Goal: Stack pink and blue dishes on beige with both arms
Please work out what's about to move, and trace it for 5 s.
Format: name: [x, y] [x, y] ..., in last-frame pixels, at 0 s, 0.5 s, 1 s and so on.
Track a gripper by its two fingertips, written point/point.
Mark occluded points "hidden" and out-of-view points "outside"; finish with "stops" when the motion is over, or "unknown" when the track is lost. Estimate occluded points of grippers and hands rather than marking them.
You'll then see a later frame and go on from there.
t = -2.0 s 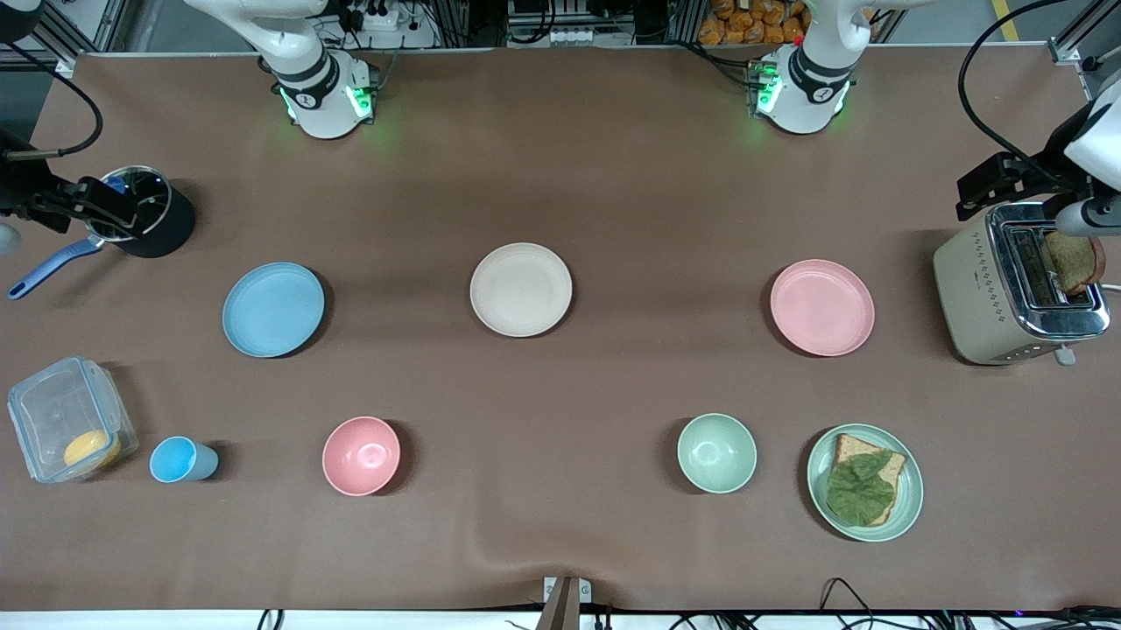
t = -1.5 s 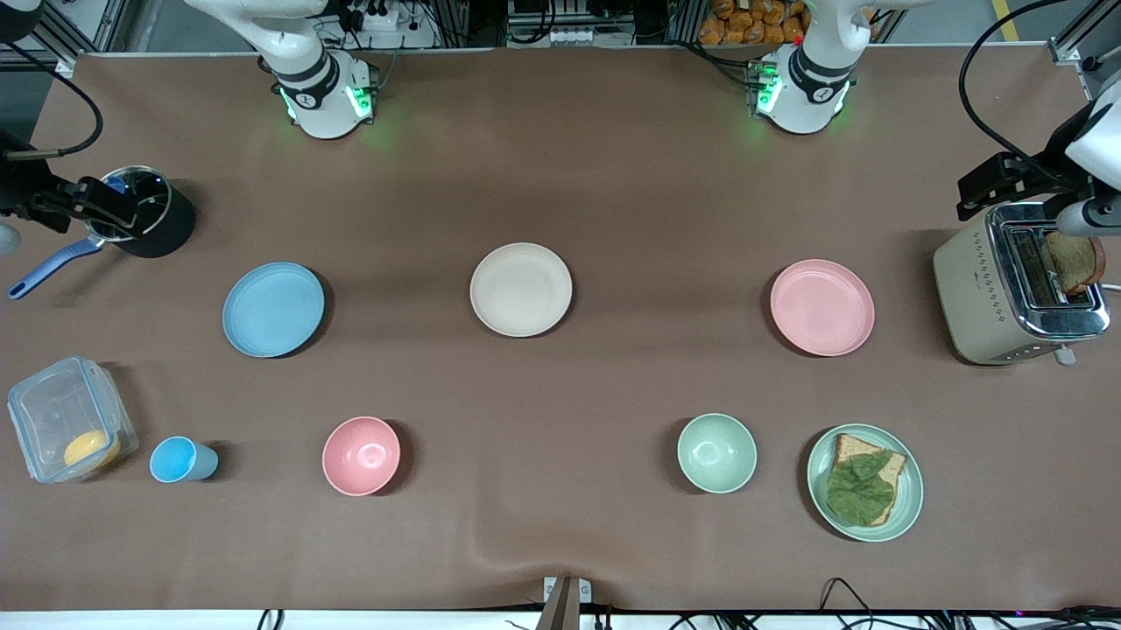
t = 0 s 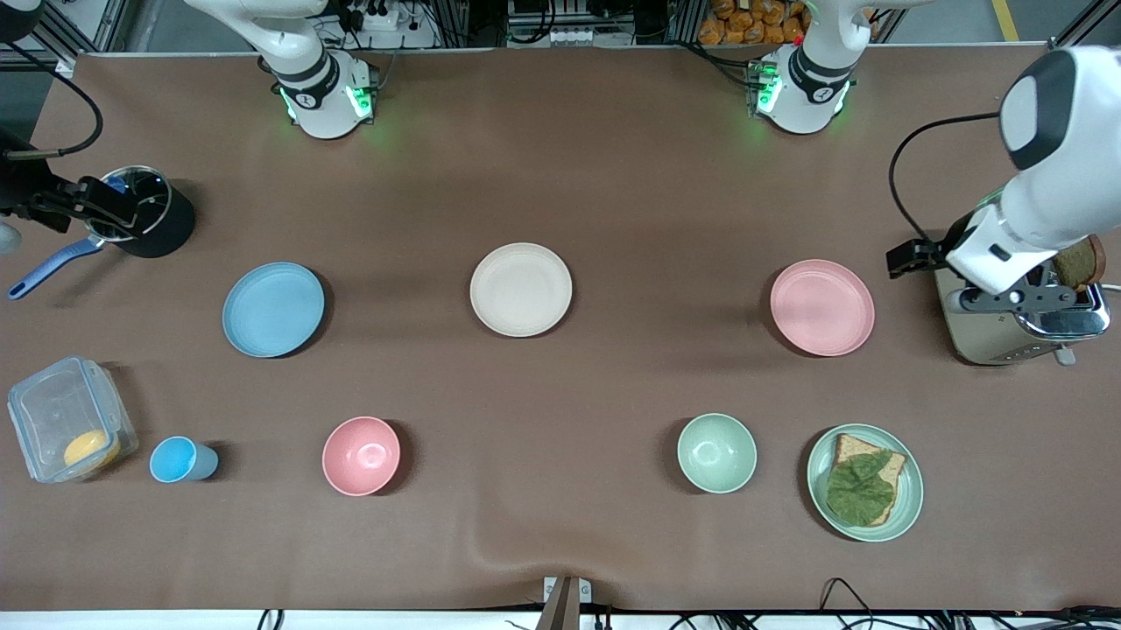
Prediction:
pink plate: [821, 308] [821, 308] [821, 308] [821, 308] [821, 308] [821, 308] [804, 306] [775, 303] [745, 301] [685, 293] [596, 281]
robot's left gripper: [892, 274]/[953, 272] [872, 289]/[927, 286] [861, 304]/[911, 300] [861, 307]/[906, 305] [852, 307]/[890, 306] [850, 309]/[882, 308] [857, 309]/[870, 309] [862, 310]/[865, 310] [825, 300]/[827, 300] [716, 276]/[719, 276] [614, 261]/[616, 261]
robot's right gripper: [71, 227]/[140, 232] [71, 227]/[140, 232] [71, 226]/[140, 232] [96, 233]/[161, 238] [153, 290]/[208, 296] [177, 309]/[225, 311] [199, 320]/[242, 317] [219, 316]/[246, 314] [233, 315]/[234, 315] [226, 314]/[227, 314] [205, 308]/[206, 308]

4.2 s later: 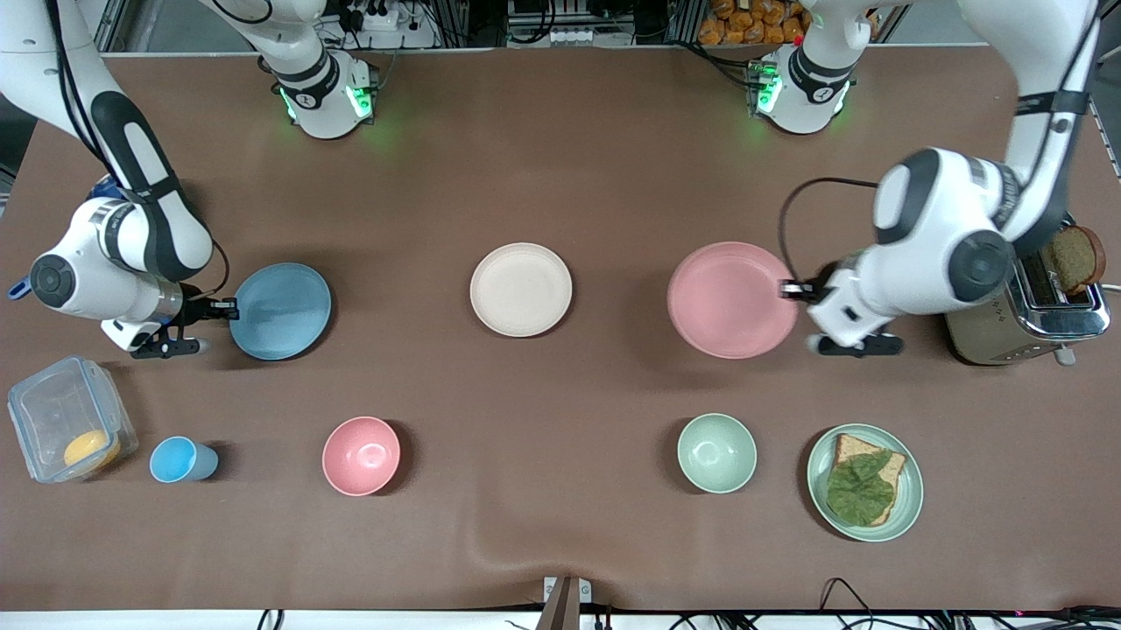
pink plate: [732, 299] [644, 287] [556, 275] [516, 273] [517, 279] [518, 285] stops
blue plate: [280, 311] [269, 307] [257, 303] [261, 302] [278, 303] [295, 304] [316, 304] [353, 304] [424, 301] [488, 292] [505, 286]
robot's left gripper: [789, 295]/[791, 295] [658, 262]/[661, 262] [584, 262]/[587, 262] [558, 262]/[560, 261] [565, 269]/[567, 269] [564, 274]/[566, 273] [549, 280]/[578, 276] [588, 290]/[638, 279] [728, 274]/[789, 264] [863, 248]/[931, 240] [903, 229]/[979, 219]
robot's right gripper: [232, 314]/[234, 314] [217, 312]/[219, 312] [197, 306]/[198, 305] [212, 307]/[214, 306] [224, 307]/[226, 307] [237, 306]/[239, 306] [242, 306]/[244, 306] [289, 301]/[291, 301] [366, 296]/[368, 296] [444, 277]/[446, 277] [472, 279]/[474, 279]

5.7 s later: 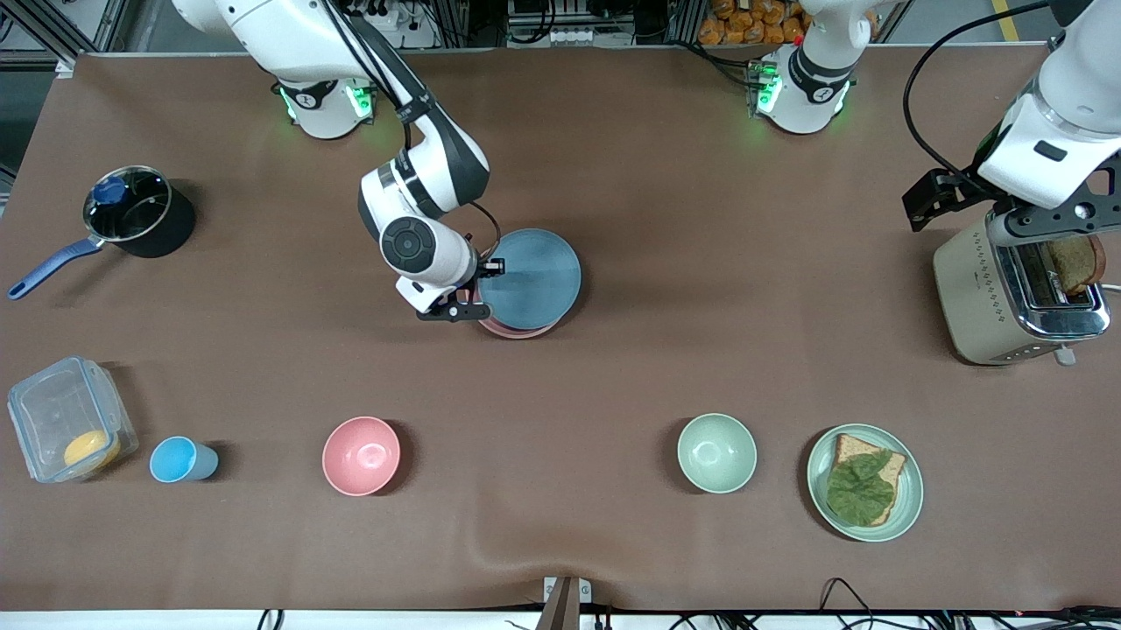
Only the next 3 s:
robot's right gripper: [472, 272]/[486, 272] [448, 273]/[495, 273] [353, 298]/[407, 307] [239, 313]/[298, 326] [100, 286]/[163, 294] [84, 264]/[149, 268] [89, 261]/[154, 265]

